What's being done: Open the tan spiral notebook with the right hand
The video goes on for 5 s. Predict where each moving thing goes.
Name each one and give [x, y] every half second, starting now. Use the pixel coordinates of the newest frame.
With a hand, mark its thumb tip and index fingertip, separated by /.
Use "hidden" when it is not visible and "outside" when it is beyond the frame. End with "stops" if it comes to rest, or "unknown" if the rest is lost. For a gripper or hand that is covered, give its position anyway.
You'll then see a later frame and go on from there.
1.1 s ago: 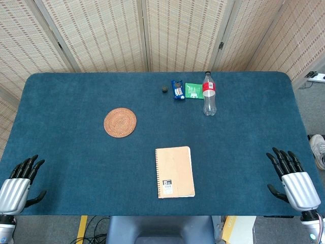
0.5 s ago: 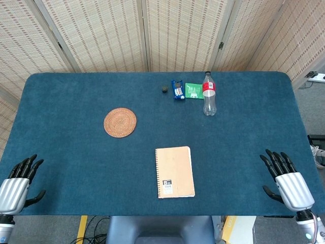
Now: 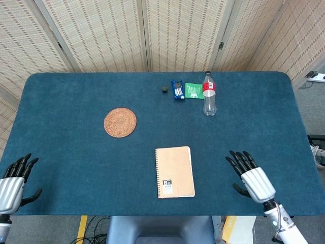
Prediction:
tan spiral notebook: [175, 172] [175, 172] [175, 172] [175, 172] [175, 172] [175, 172] [175, 172] [175, 172] [173, 172] [172, 171] [160, 170]
left robot hand: [41, 190]/[38, 159] [38, 188]/[34, 157] [36, 188]/[31, 157] [34, 187]/[28, 156] [32, 187]/[25, 156] [32, 187]/[24, 156] [32, 187]/[24, 156] [31, 187]/[23, 156] [26, 185]/[16, 155] [10, 182]/[3, 152] [1, 180]/[0, 151]
right robot hand: [233, 184]/[225, 157] [214, 179]/[206, 154] [202, 175]/[194, 150] [198, 175]/[191, 150] [196, 174]/[188, 149] [193, 173]/[187, 147] [193, 172]/[186, 147] [193, 172]/[186, 147] [191, 172]/[184, 147] [184, 173]/[174, 145] [151, 168]/[141, 143]

